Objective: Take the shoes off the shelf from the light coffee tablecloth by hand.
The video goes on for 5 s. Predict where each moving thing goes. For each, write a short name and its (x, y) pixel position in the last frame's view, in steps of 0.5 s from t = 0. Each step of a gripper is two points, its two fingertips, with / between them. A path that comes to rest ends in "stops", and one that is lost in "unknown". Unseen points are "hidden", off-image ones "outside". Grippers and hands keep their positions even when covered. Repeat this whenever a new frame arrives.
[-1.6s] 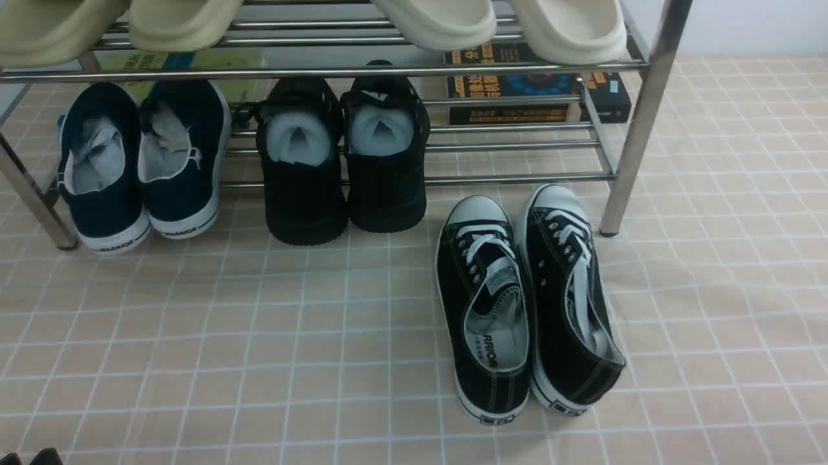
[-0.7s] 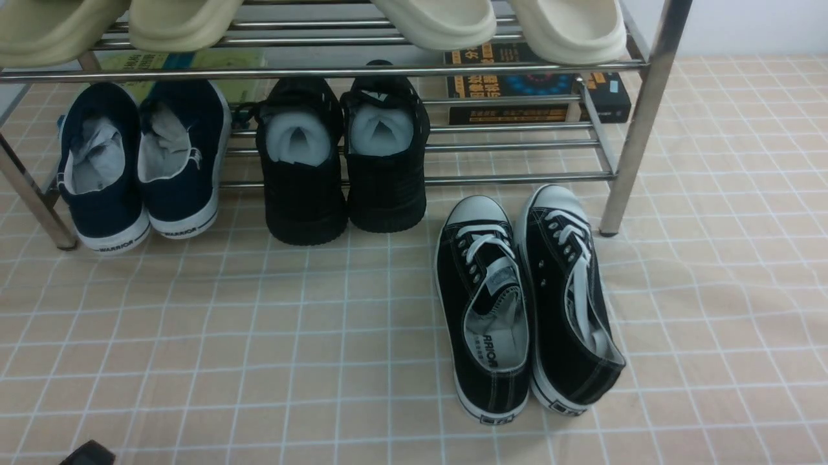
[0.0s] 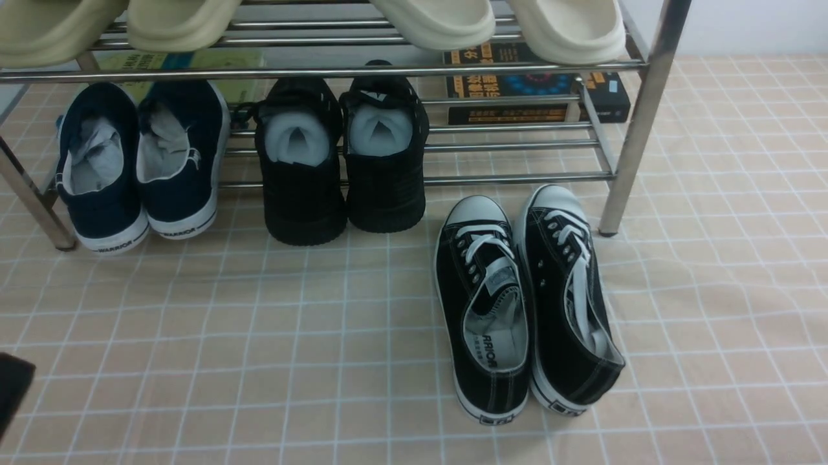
navy slip-on shoe: (103, 167) (103, 167) (103, 167) (103, 167) (103, 167) (74, 187) (36, 213) (6, 250) (8, 317) (24, 325) (23, 338)
robot's left gripper: (24, 381)/(24, 380) outside outside/(30, 132) (34, 199)/(83, 177) (27, 170)/(76, 151) (49, 200)/(86, 181) (50, 177)/(55, 174) outside outside outside outside

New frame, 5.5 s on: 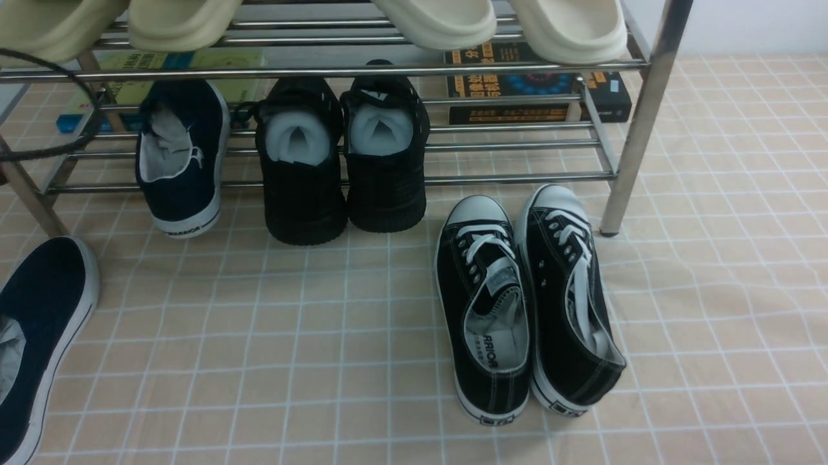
navy slip-on shoe: (182, 156) (182, 156) (157, 195) (131, 234) (116, 273) (119, 313) (127, 332) (124, 336) (122, 341) stops
robot's left gripper: outside (108, 179)/(121, 171) (132, 187)/(162, 167) (99, 190)/(102, 189) (75, 332)/(79, 331) (68, 336)/(71, 335) (78, 360)/(81, 359) (18, 344)/(55, 333) outside (48, 408)/(48, 408) (36, 396)/(37, 395)

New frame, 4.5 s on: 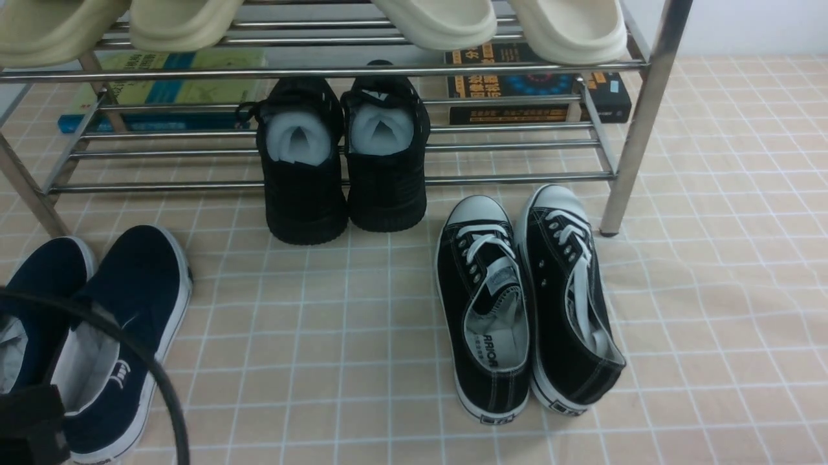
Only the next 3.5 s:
robot's left gripper: (48, 408)/(48, 408) (36, 396)/(37, 395) (11, 433)/(14, 432) outside outside stops

